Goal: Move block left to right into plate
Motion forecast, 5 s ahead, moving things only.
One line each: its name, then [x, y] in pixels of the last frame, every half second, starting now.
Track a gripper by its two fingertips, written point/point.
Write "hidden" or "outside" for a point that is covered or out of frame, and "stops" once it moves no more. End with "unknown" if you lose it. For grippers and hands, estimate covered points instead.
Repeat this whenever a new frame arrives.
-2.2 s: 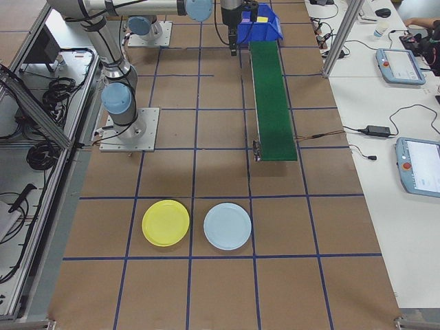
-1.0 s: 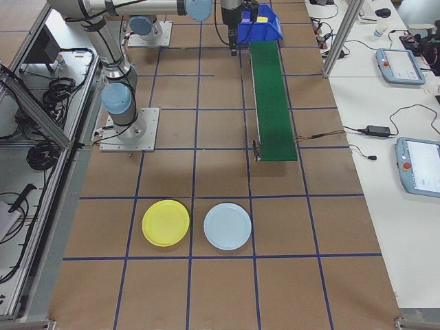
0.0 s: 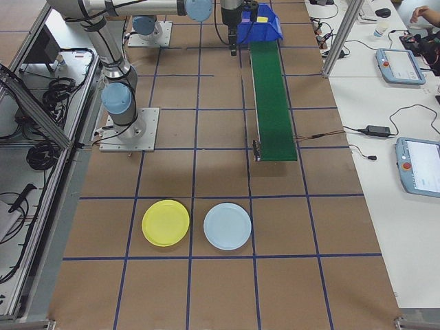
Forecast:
robot's left gripper: outside outside/[241, 8] [245, 6]/[244, 16] [246, 12]/[245, 21] [245, 20]/[244, 27] [244, 25]/[244, 27] [247, 10]/[246, 13] [251, 2]/[251, 5] [262, 18]/[262, 20] [263, 30]/[264, 38] [264, 28]/[265, 36]

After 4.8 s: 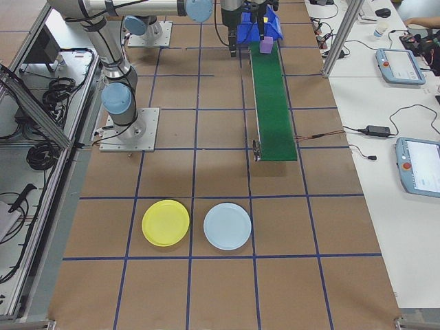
purple block: [266, 45] [267, 49] [267, 53] [268, 57] [268, 61] [269, 65] [269, 69] [270, 74] [271, 78] [272, 83] [272, 87]
yellow block: [262, 21] [262, 21] [262, 21] [262, 21] [262, 21] [263, 19] [263, 17] [264, 20] [265, 23] [265, 29] [265, 35]
robot's left gripper: [263, 31]/[264, 40] [263, 12]/[264, 21] outside/[262, 6] [263, 7]/[261, 16] [264, 14]/[262, 23] [263, 23]/[262, 27] [264, 19]/[263, 23] [266, 2]/[265, 7] [265, 16]/[264, 20] [268, 31]/[267, 35] [266, 31]/[265, 40]
robot's right gripper: [235, 43]/[234, 56] [235, 43]/[234, 56] [235, 43]/[234, 56] [235, 43]/[234, 57] [234, 43]/[234, 57] [234, 43]/[233, 56] [229, 59]/[228, 71] [227, 66]/[226, 78] [235, 75]/[233, 87] [253, 88]/[249, 104] [263, 107]/[259, 126]

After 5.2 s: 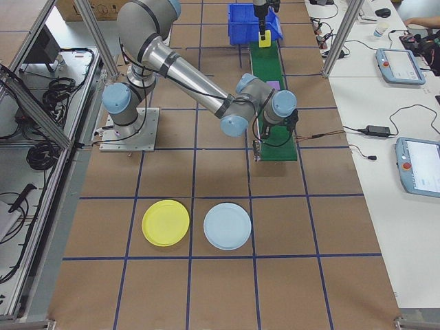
purple block: [273, 89] hidden hidden hidden hidden hidden hidden [278, 129] [277, 130] [274, 134] [272, 137]
yellow block: [265, 39] [265, 43] [266, 47] [267, 51] [268, 55] [268, 59] [269, 63] [269, 68] [270, 72] [271, 76] [272, 80]
robot's left gripper: [265, 32]/[265, 40] [265, 23]/[265, 32] outside/[247, 5] outside outside outside outside outside outside stops
robot's right gripper: [267, 114]/[263, 133] [274, 120]/[273, 139] [275, 117]/[274, 137] [273, 116]/[272, 135] [272, 114]/[271, 133] [275, 114]/[273, 134] [278, 115]/[276, 134] [278, 116]/[276, 134] [276, 122]/[276, 134] [275, 128]/[274, 135] [266, 133]/[266, 141]

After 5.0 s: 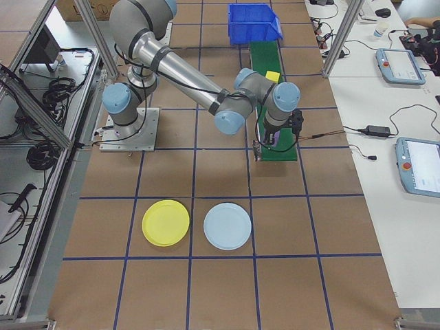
purple block: [272, 137] hidden hidden hidden [223, 226] stops
yellow block: [272, 80] [272, 84] [273, 89] [273, 94] [274, 96] hidden hidden hidden [276, 118] [277, 123] [277, 128]
robot's right gripper: [267, 131]/[267, 140] [245, 168]/[245, 177] [223, 207]/[224, 219] [218, 210]/[220, 234] [222, 207]/[223, 231] [242, 176]/[243, 199] [265, 137]/[264, 157] [279, 117]/[275, 136] [283, 112]/[279, 131] [282, 112]/[278, 130] [281, 117]/[278, 129]

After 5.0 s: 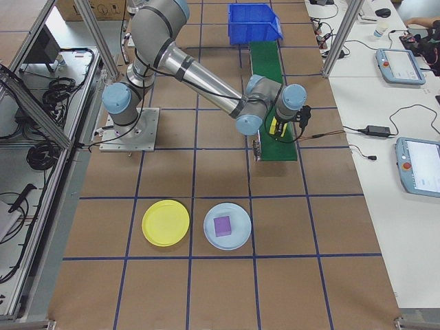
yellow block: [278, 127] [267, 134] [256, 141] [231, 161] [193, 194] [156, 226] stops
robot's right gripper: [281, 116]/[278, 130] [279, 120]/[277, 128] [268, 119]/[267, 128] [227, 166]/[227, 176] [172, 206]/[172, 219] [158, 205]/[158, 229] [158, 205]/[157, 229] [174, 191]/[175, 215] [206, 130]/[205, 152] [217, 74]/[213, 92] [218, 40]/[211, 54]

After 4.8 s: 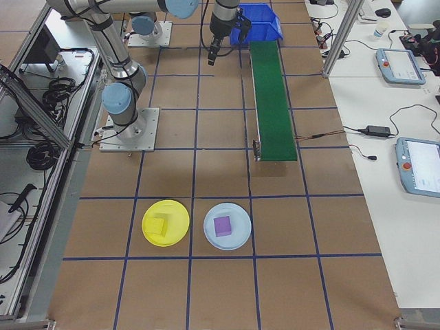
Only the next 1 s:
robot's right gripper: [217, 49]/[211, 64] [224, 30]/[218, 44] [232, 35]/[227, 49]

